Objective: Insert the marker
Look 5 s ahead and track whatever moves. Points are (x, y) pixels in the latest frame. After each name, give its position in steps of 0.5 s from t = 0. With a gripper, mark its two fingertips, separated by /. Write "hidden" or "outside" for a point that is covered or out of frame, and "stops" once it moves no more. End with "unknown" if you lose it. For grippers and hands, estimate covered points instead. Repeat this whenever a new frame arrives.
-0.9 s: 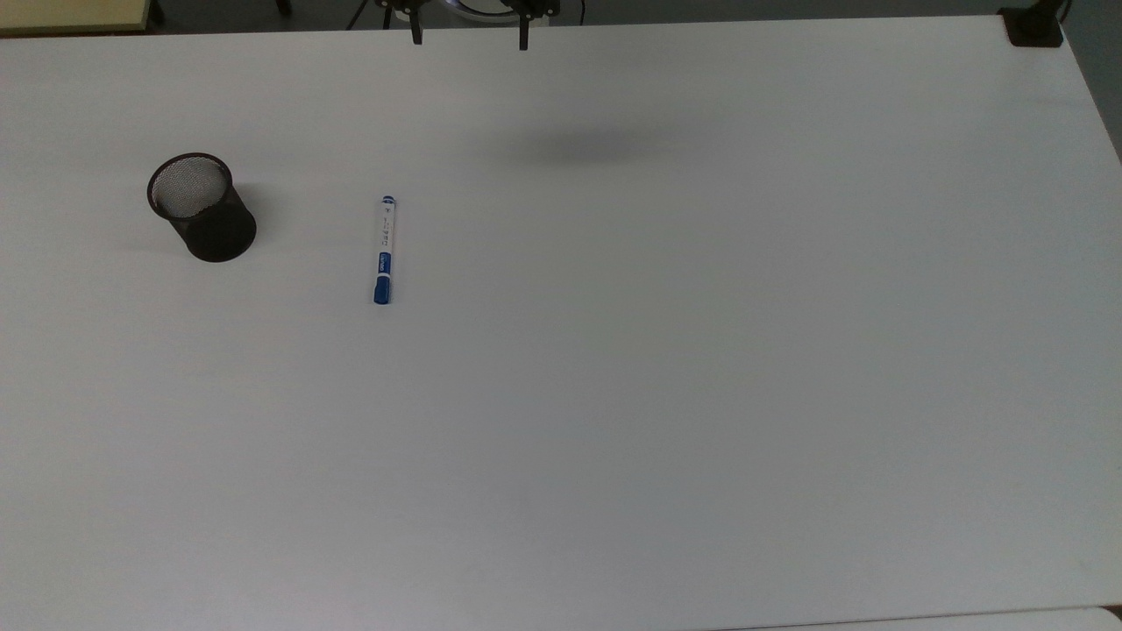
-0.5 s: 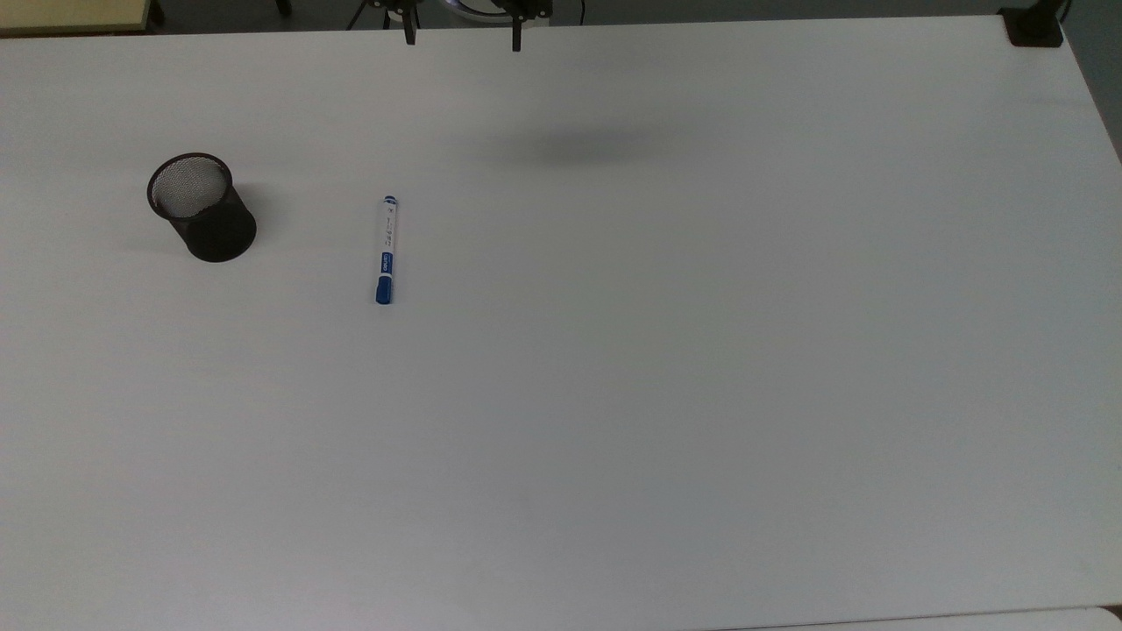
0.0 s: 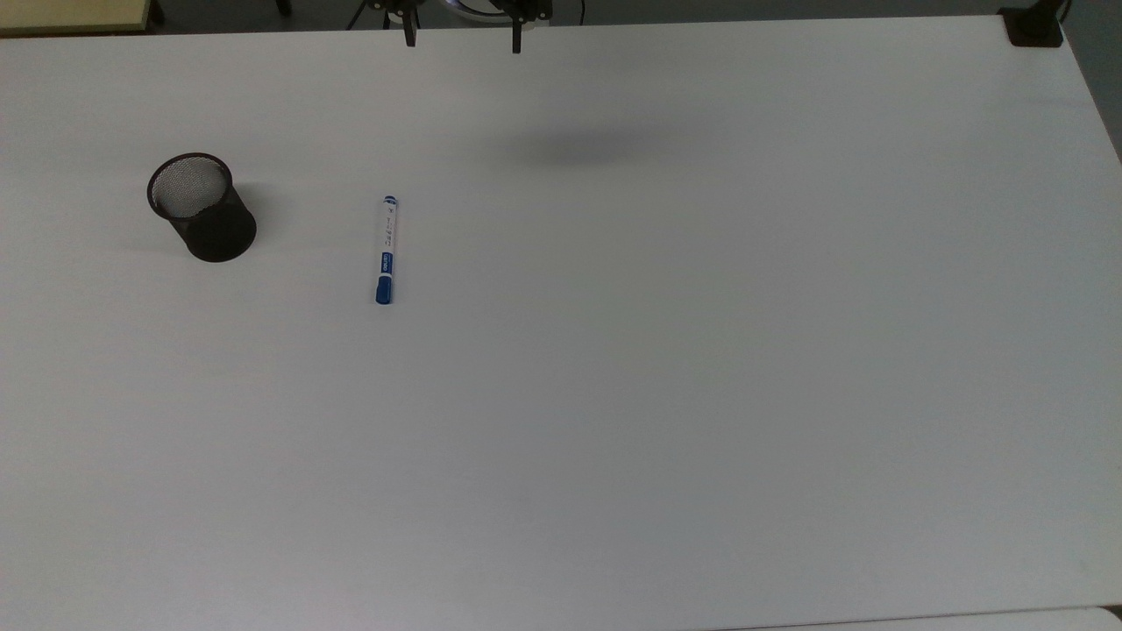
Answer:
blue and white marker: (387, 251) (387, 251) (387, 251) (387, 251) (380, 252) (353, 260) (249, 235) (173, 220) (161, 216) (180, 210) (188, 207)
gripper: (416, 39)/(511, 45) (335, 127)/(426, 140) (321, 223)/(398, 237) (347, 265)/(402, 274) (373, 283)/(397, 287) (354, 292)/(368, 295) (219, 267)/(234, 272) (133, 237)/(149, 243) (123, 225)/(139, 231) (128, 190)/(188, 210) (278, 196)/(369, 205)

